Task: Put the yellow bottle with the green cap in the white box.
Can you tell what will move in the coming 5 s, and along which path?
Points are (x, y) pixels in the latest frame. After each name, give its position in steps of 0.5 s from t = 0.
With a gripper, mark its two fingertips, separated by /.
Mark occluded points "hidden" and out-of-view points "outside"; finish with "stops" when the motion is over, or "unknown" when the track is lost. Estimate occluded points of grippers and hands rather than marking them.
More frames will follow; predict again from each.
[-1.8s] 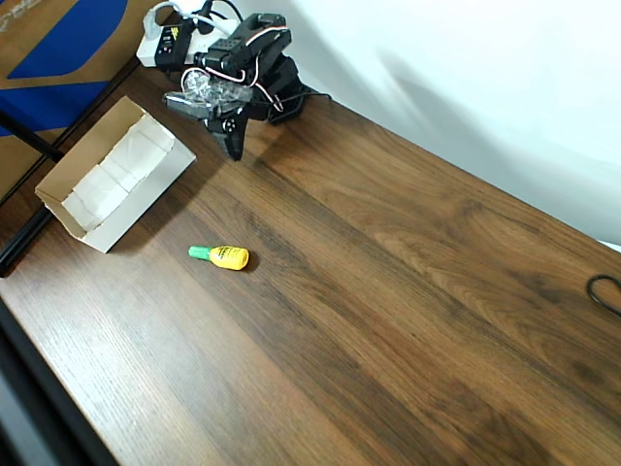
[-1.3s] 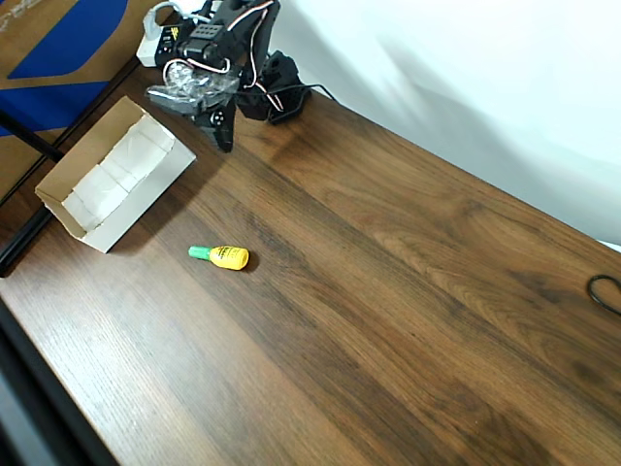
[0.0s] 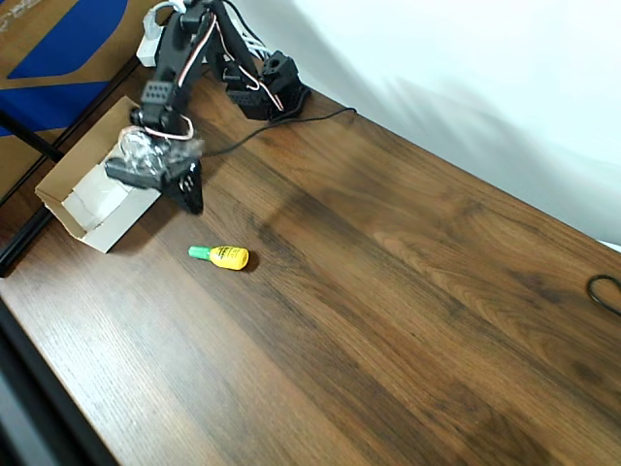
gripper: (153, 241)/(153, 241) (176, 285)/(193, 286) (177, 285)/(213, 286) (188, 282)/(222, 282) (196, 268)/(229, 267) (184, 269)/(228, 270) (187, 270)/(232, 270) (177, 265)/(220, 267) (150, 251)/(190, 259) (156, 238)/(192, 246) (170, 227)/(204, 234)

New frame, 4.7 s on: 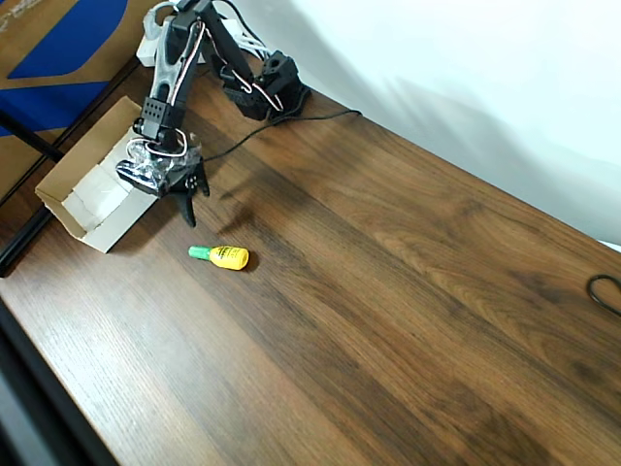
gripper: (166, 233)/(200, 239) (170, 224)/(204, 231) (163, 245)/(197, 252) (168, 266)/(203, 272) (173, 269)/(202, 273) (175, 267)/(175, 267) (177, 271)/(193, 273) (199, 267)/(199, 267) (222, 271)/(222, 271) (229, 270)/(229, 270) (236, 272)/(236, 272)

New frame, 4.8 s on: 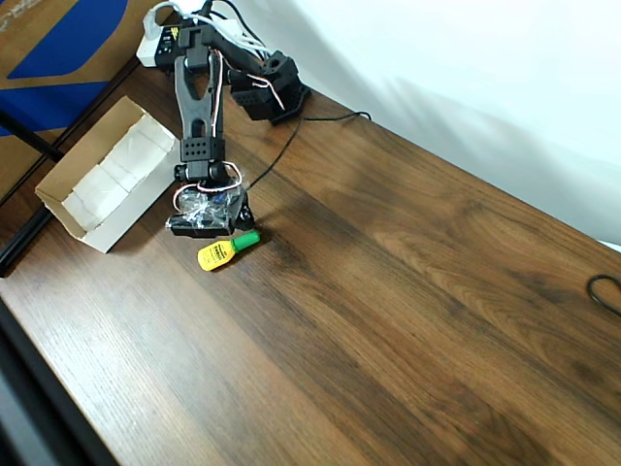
yellow bottle with green cap: (225, 250) (225, 250) (225, 251) (226, 253) (227, 253) (226, 253) (227, 251) (229, 249) (232, 247) (236, 245) (239, 246)
gripper: (234, 272)/(234, 272) (243, 271)/(243, 271) (217, 273)/(229, 272) (217, 273)/(243, 271) (200, 271)/(228, 270) (188, 269)/(220, 269) (197, 271)/(232, 271) (191, 275)/(221, 276) (186, 273)/(187, 273) (193, 268)/(193, 268) (196, 268)/(196, 268)

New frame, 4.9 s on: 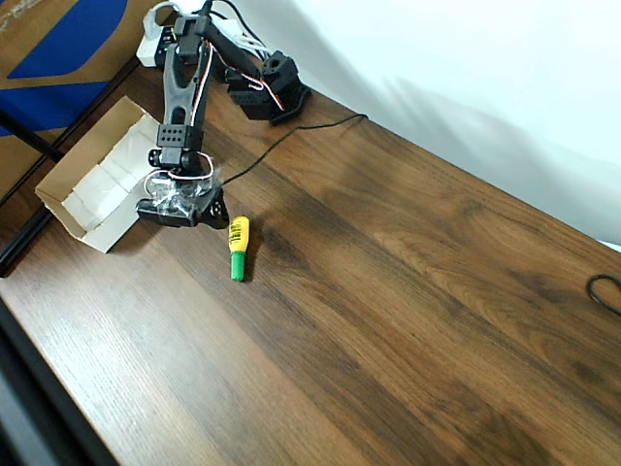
yellow bottle with green cap: (239, 246) (240, 246) (244, 246) (244, 246) (246, 249) (247, 253) (248, 256) (249, 263) (247, 264) (246, 268) (247, 273)
gripper: (197, 268)/(197, 268) (201, 268)/(201, 268) (224, 264)/(224, 264) (246, 265)/(246, 265) (253, 266)/(253, 266) (222, 272)/(222, 272) (218, 286)/(218, 286) (234, 288)/(234, 288) (193, 286)/(213, 286) (195, 281)/(219, 280) (208, 280)/(238, 277)

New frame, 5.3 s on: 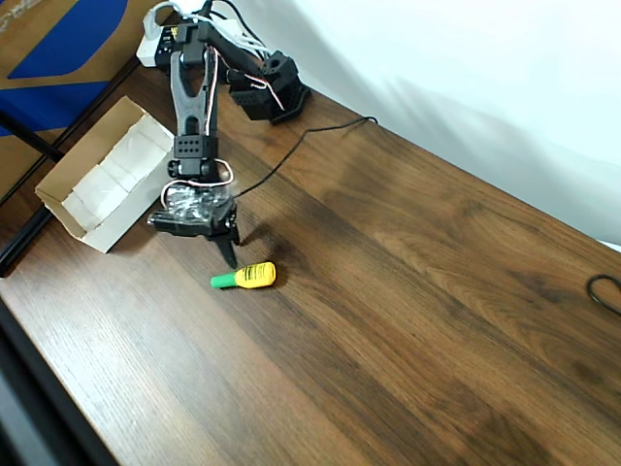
yellow bottle with green cap: (247, 277) (247, 276) (247, 275) (247, 275) (247, 276) (247, 276) (247, 273) (251, 256) (214, 240) (147, 211) (110, 165)
gripper: (208, 286)/(237, 285) (202, 285)/(241, 284) (218, 273)/(254, 269) (217, 259)/(251, 259) (192, 284)/(228, 285) (204, 295)/(240, 295) (202, 301)/(235, 300) (203, 299)/(211, 299) (155, 279)/(164, 280) (73, 215)/(78, 219) (47, 131)/(46, 136)

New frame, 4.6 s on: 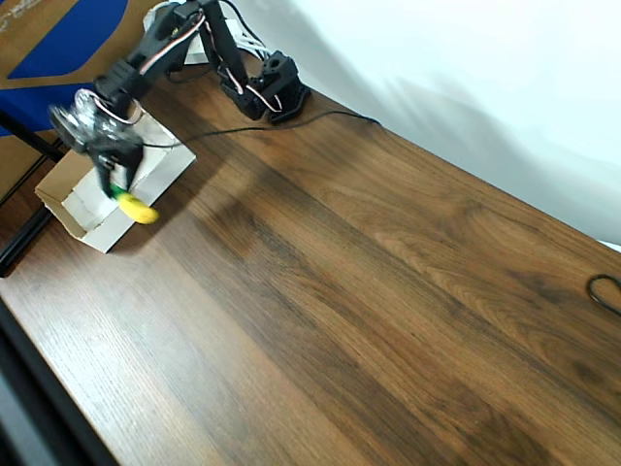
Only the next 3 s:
yellow bottle with green cap: (132, 205) (104, 155) (105, 154) (112, 165) (116, 171) stops
gripper: (61, 201)/(65, 205) (51, 121)/(50, 126) (38, 112)/(35, 131) (89, 155)/(89, 155) (160, 163)/(160, 163) (181, 170)/(181, 170) (199, 172)/(199, 172)

